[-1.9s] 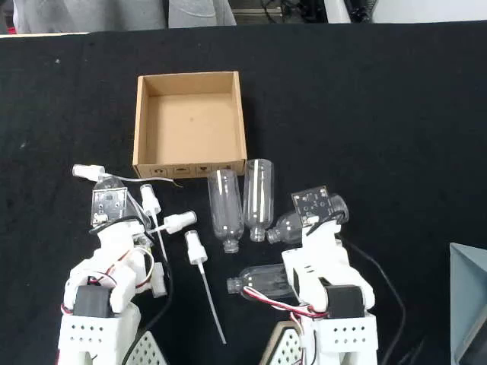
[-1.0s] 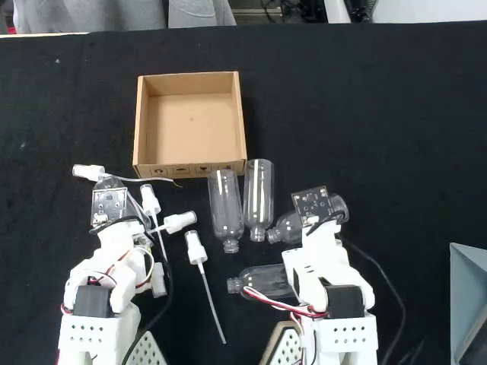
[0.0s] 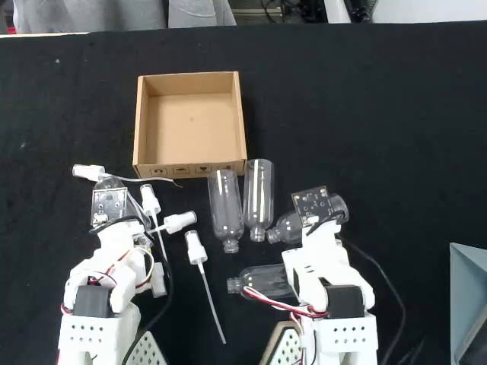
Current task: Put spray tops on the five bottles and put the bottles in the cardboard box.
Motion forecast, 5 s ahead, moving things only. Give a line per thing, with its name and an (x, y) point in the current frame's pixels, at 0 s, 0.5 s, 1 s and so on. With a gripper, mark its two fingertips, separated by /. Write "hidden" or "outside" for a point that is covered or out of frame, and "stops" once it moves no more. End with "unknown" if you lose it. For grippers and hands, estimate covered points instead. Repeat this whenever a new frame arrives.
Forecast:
clear plastic bottle: (309, 221) (309, 221) (309, 221) (309, 222) (311, 224) (312, 226) (313, 229) stops
right gripper: (301, 211)/(309, 209) (301, 211)/(309, 209) (301, 211)/(309, 209) (303, 212)/(314, 207) (305, 212)/(325, 203) (308, 213)/(336, 199) (315, 206)/(344, 191) (322, 197)/(351, 183) (320, 201)/(349, 185) (318, 207)/(345, 187) (314, 214)/(336, 191)

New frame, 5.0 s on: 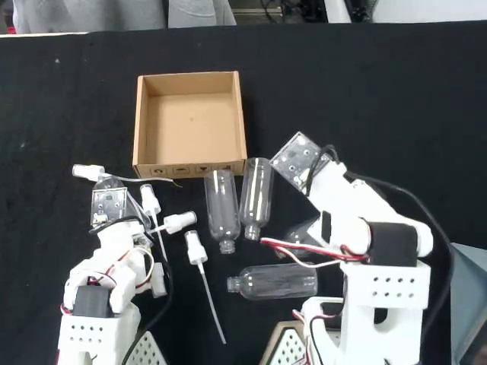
right gripper: (314, 214)/(336, 191) (312, 225)/(330, 198) (313, 239)/(324, 208) (311, 251)/(316, 217) (308, 258)/(310, 222) (306, 262)/(307, 223) (305, 261)/(308, 222) (303, 260)/(315, 221) (301, 259)/(320, 221) (304, 263)/(316, 223) (305, 263)/(313, 223)

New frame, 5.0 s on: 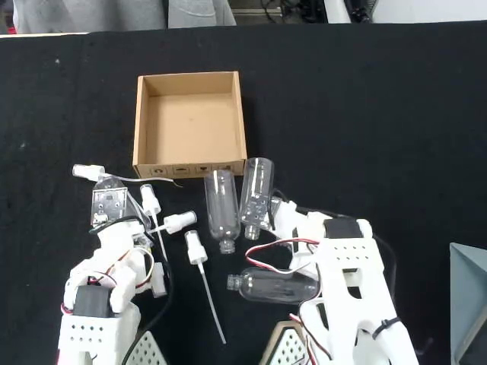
clear plastic bottle: (316, 235) hidden (314, 243) (314, 249) (315, 245) (316, 243) (316, 244) (316, 242) (320, 225) (325, 204) (330, 184)
clear plastic bottle: (274, 286) (274, 286) (274, 287) (273, 297) (272, 285) stops
right gripper: (305, 263)/(313, 223) (305, 263)/(312, 224) (305, 264)/(311, 229) (306, 264)/(311, 235) (303, 257)/(314, 229) (302, 254)/(316, 227) (300, 253)/(318, 228) (299, 248)/(320, 227) (301, 227)/(328, 210) (305, 203)/(335, 190) (308, 180)/(342, 169)

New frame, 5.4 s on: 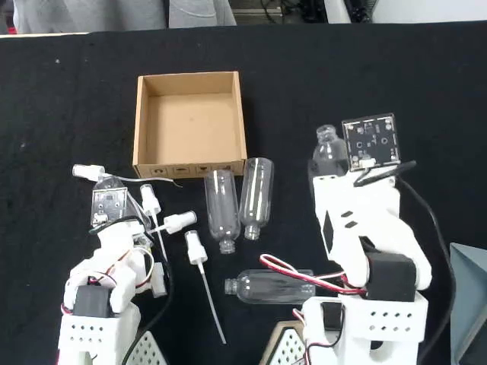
clear plastic bottle: (334, 167) (299, 161) (287, 164) (291, 171) (299, 175) (305, 175) stops
left gripper: (126, 217)/(134, 218) (126, 217)/(134, 218) (126, 217)/(134, 218) (126, 217)/(134, 218) (127, 217)/(135, 219) (126, 215)/(141, 214) (125, 209)/(151, 208) (130, 208)/(156, 209) (136, 205)/(160, 208) (140, 202)/(165, 206) (142, 198)/(167, 199)
right gripper: (310, 160)/(347, 153) (274, 160)/(310, 145) (262, 163)/(299, 146) (266, 168)/(305, 153) (273, 171)/(315, 158) (279, 170)/(322, 160) stops

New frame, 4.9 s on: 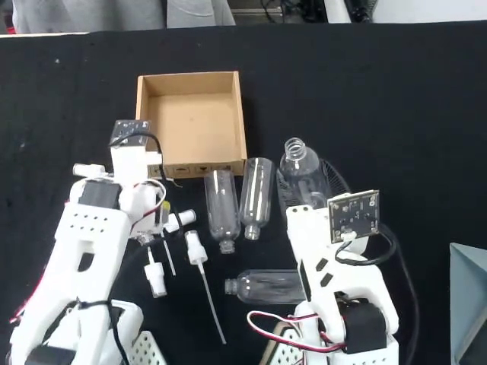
clear plastic bottle: (127, 208) (127, 208) (126, 209) (122, 212) (118, 214) (118, 214) (117, 214) (116, 214) (119, 213) (124, 211) (125, 210)
white spray top: (156, 214) (156, 214) (156, 214) (156, 215) (155, 216) (154, 215) (153, 213) (151, 211) (147, 202) (145, 193) (144, 183)
white spray top: (167, 225) (167, 225) (167, 225) (167, 226) (167, 227) (167, 227) (167, 227) (167, 227) (168, 227) (177, 239) (177, 240)
left gripper: (142, 199)/(166, 202) (141, 193)/(166, 193) (141, 191)/(165, 189) (142, 194)/(166, 191) (143, 195)/(165, 193) (144, 196)/(162, 194) (144, 196)/(158, 195) (145, 196)/(155, 195) (141, 187)/(152, 186) (138, 176)/(150, 174) (134, 163)/(146, 161)

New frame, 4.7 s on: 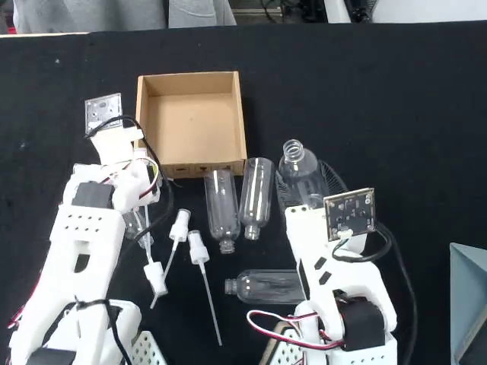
clear plastic bottle: (303, 176) (303, 176) (302, 173) (293, 175) (280, 179) (265, 185) (256, 188) (246, 193) (227, 208) (212, 221) (208, 227)
white spray top: (145, 189) (143, 179) (138, 147) (132, 137) (127, 137) (124, 139) (107, 142) (91, 143) (88, 146) (90, 151) (99, 153)
left gripper: (136, 171)/(148, 169) (132, 158)/(145, 155) (128, 128)/(142, 123) (121, 121)/(136, 115) (114, 123)/(131, 116) (107, 127)/(128, 118) (90, 132)/(113, 121) (74, 136)/(97, 122) (70, 141)/(93, 126) (71, 147)/(95, 133) (82, 148)/(106, 135)
right gripper: (276, 171)/(319, 160) (276, 171)/(319, 160) (275, 169)/(318, 158) (267, 172)/(308, 158) (254, 179)/(295, 161) (240, 187)/(279, 168) (231, 192)/(269, 170) (221, 201)/(257, 174) (203, 219)/(234, 187) (190, 235)/(217, 199) (186, 242)/(211, 206)

